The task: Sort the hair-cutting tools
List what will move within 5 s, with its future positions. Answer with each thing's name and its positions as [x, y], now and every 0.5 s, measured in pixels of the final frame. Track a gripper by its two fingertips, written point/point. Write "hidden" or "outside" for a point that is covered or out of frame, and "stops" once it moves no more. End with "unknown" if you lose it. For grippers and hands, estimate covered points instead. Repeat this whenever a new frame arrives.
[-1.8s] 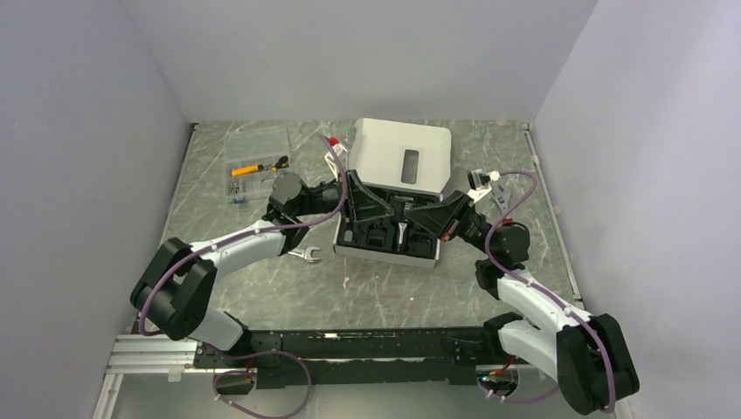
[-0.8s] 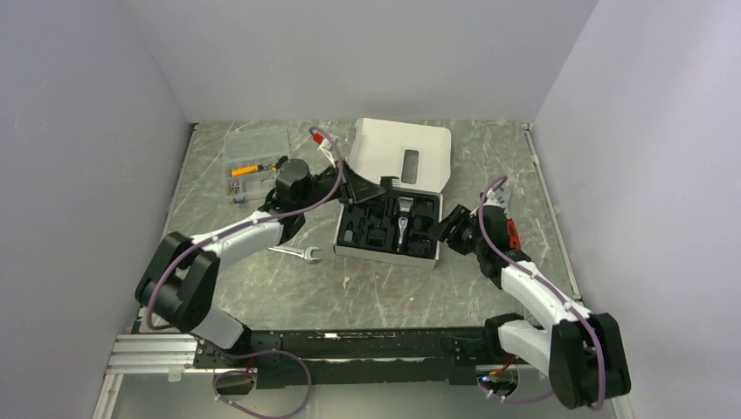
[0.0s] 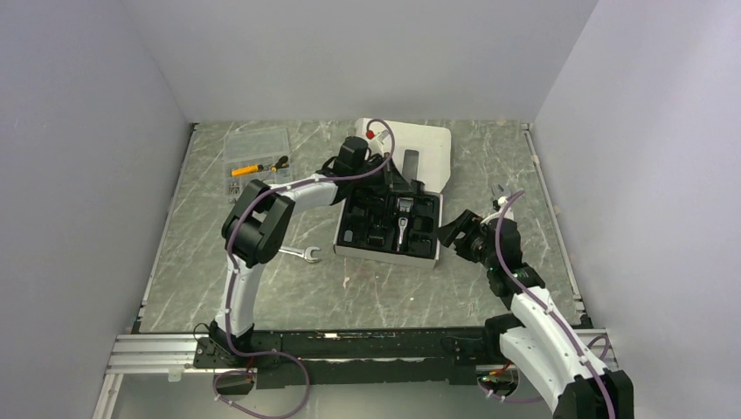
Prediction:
black comb guard: [416, 188] [413, 204] [417, 204] [419, 204] [418, 204] [416, 204] [417, 203] [422, 201] [426, 198] [427, 201] [424, 206]
robot's left gripper: [413, 190]/[413, 190] [416, 205]/[416, 205] [421, 206]/[421, 206] [415, 205]/[427, 202] [407, 200]/[415, 200] [422, 197]/[422, 197] [420, 204]/[420, 204] [416, 204]/[416, 204] [425, 188]/[425, 188] [434, 208]/[434, 208] [431, 209]/[431, 209]

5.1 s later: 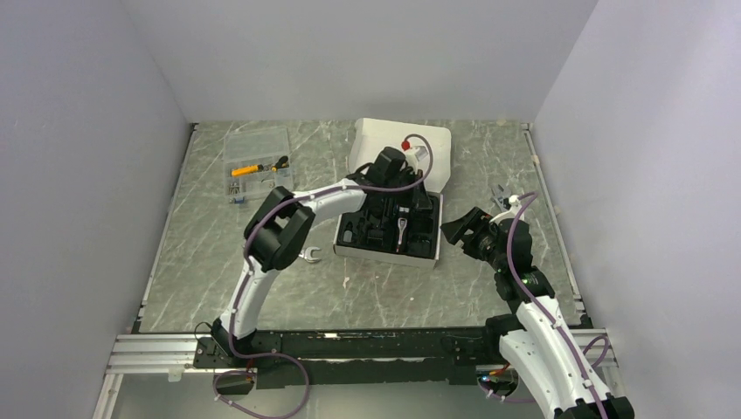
white hair clipper kit box with black tray: [393, 192] [393, 192] [393, 192] [371, 193] [345, 198] [343, 199] [344, 199] [354, 196] [395, 203] [425, 211] [433, 217]
black comb guard: [424, 206] [424, 206] [424, 206] [401, 206] [377, 207] [375, 207] [376, 207] [385, 207] [420, 226] [444, 243] [449, 250]
robot's left gripper: [430, 206]/[431, 206] [347, 163]/[364, 160] [325, 211]/[349, 203] [314, 230]/[337, 222] [290, 247]/[316, 236] [287, 229]/[314, 219] [287, 226]/[313, 214] [300, 219]/[324, 209] [342, 212]/[367, 209] [383, 206]/[408, 207] [371, 199]/[398, 201]
robot's right gripper: [443, 225]/[463, 236] [439, 229]/[458, 240] [428, 224]/[447, 236] [393, 225]/[412, 231] [373, 227]/[394, 232] [424, 170]/[446, 183] [383, 191]/[403, 200] [373, 187]/[389, 193] [414, 200]/[433, 209] [446, 221]/[470, 235] [442, 225]/[467, 239]

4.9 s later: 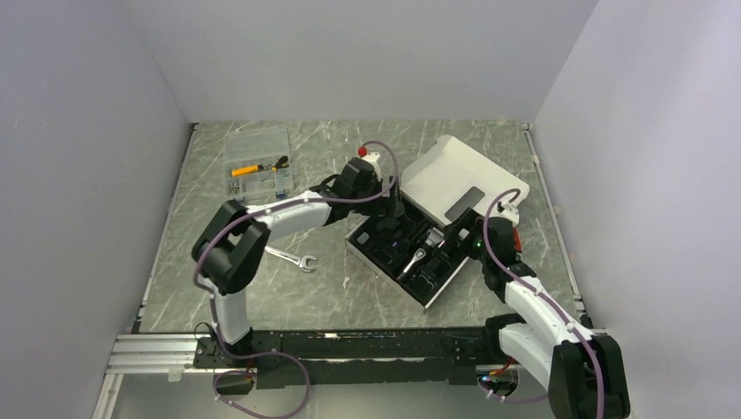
white hair clipper kit box with black tray: [435, 218] [423, 216] [417, 215] [417, 215] [417, 215] [417, 215] [417, 215] [417, 215] [417, 215] [405, 204] [397, 200]
black comb guard: [450, 251] [442, 246] [438, 244] [438, 244] [438, 244] [438, 244] [438, 244] [438, 244] [431, 245] [406, 237] [397, 230]
robot's left gripper: [376, 207]/[403, 209] [346, 165]/[374, 166] [336, 169]/[364, 172] [344, 177]/[370, 183] [346, 180]/[360, 183] [336, 178]/[350, 181] [346, 211]/[362, 216] [346, 244]/[362, 248] [352, 247]/[367, 251] [333, 247]/[349, 249] [337, 238]/[353, 238]
robot's right gripper: [445, 227]/[470, 241] [437, 220]/[463, 232] [434, 221]/[459, 231] [434, 222]/[459, 232] [434, 222]/[458, 232] [434, 220]/[458, 229] [433, 224]/[456, 234] [442, 241]/[462, 256] [423, 256]/[438, 273] [382, 256]/[402, 268] [374, 246]/[397, 252]

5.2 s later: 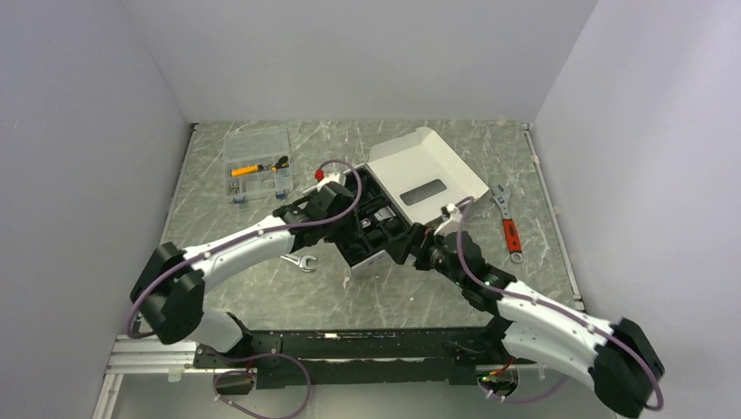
robot's left gripper: [345, 234]/[361, 231] [346, 246]/[361, 239] [349, 246]/[364, 238] [343, 249]/[372, 234] [327, 239]/[358, 222] [304, 245]/[314, 239] [319, 238]/[324, 236] [322, 243]/[327, 240] stops
robot's right gripper: [385, 244]/[409, 248] [403, 249]/[429, 252] [408, 251]/[433, 254] [408, 251]/[434, 254] [404, 255]/[429, 255] [372, 238]/[382, 236] [359, 234]/[364, 233] [357, 237]/[363, 236] [352, 242]/[358, 241] [350, 244]/[367, 241] [364, 238]/[368, 237]

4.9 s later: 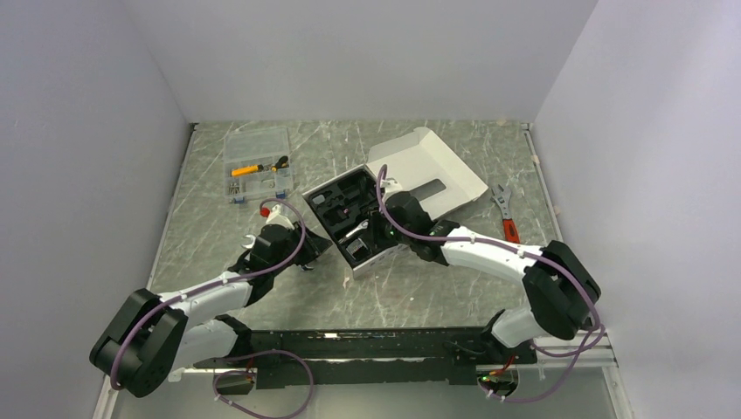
black comb guard: hidden hidden hidden [397, 229] [397, 229] [397, 229] [397, 229] [400, 228] [413, 219] [423, 214] [428, 217]
small black clipper attachment: [357, 248] [355, 248] [360, 250] [360, 250] [360, 250] [360, 250] [360, 250] [364, 251] [387, 249] [403, 250] [408, 254]
robot's left gripper: [325, 244]/[330, 241] [325, 245]/[330, 242] [325, 244]/[330, 241] [299, 207]/[316, 195] [288, 178]/[310, 163] [309, 179]/[329, 168] [313, 191]/[331, 180] [315, 196]/[332, 185] [324, 210]/[340, 199] [338, 217]/[354, 207] [341, 220]/[358, 212]
robot's right gripper: [363, 238]/[369, 236] [356, 240]/[358, 240] [357, 246]/[361, 245] [398, 211]/[426, 213] [419, 214]/[443, 227] [425, 206]/[445, 220] [453, 232]/[462, 243] [446, 234]/[449, 238] [433, 201]/[440, 210] [436, 186]/[444, 192] [444, 197]/[454, 204]

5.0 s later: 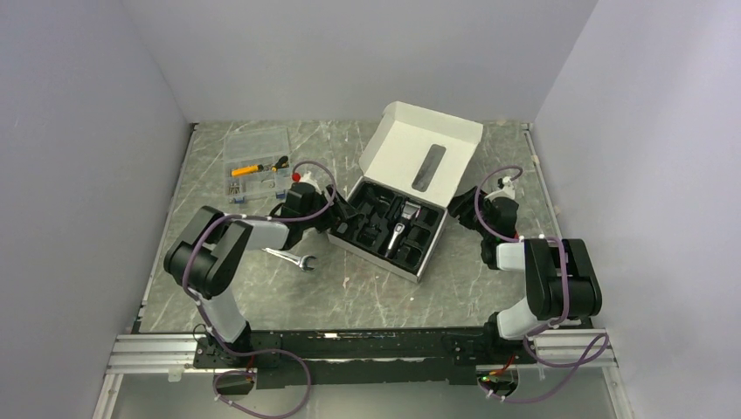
white hair clipper kit box with black tray: [405, 191] [401, 202] [398, 201] [398, 201] [400, 196] [400, 193] [394, 202] [389, 211] stops
robot's left gripper: [341, 222]/[357, 213] [336, 228]/[354, 219] [334, 231]/[351, 223] [334, 232]/[351, 223] [334, 232]/[352, 223] [334, 232]/[352, 224] [326, 236]/[347, 228] [294, 203]/[317, 193] [306, 173]/[324, 162] [328, 179]/[342, 173] [329, 194]/[343, 191]
robot's right gripper: [444, 199]/[455, 206] [447, 207]/[459, 218] [452, 198]/[464, 217] [452, 178]/[458, 195] [443, 170]/[447, 188] [431, 163]/[439, 174] [420, 178]/[439, 179] [421, 197]/[443, 196] [423, 200]/[445, 201] [420, 204]/[441, 207] [415, 204]/[436, 205]

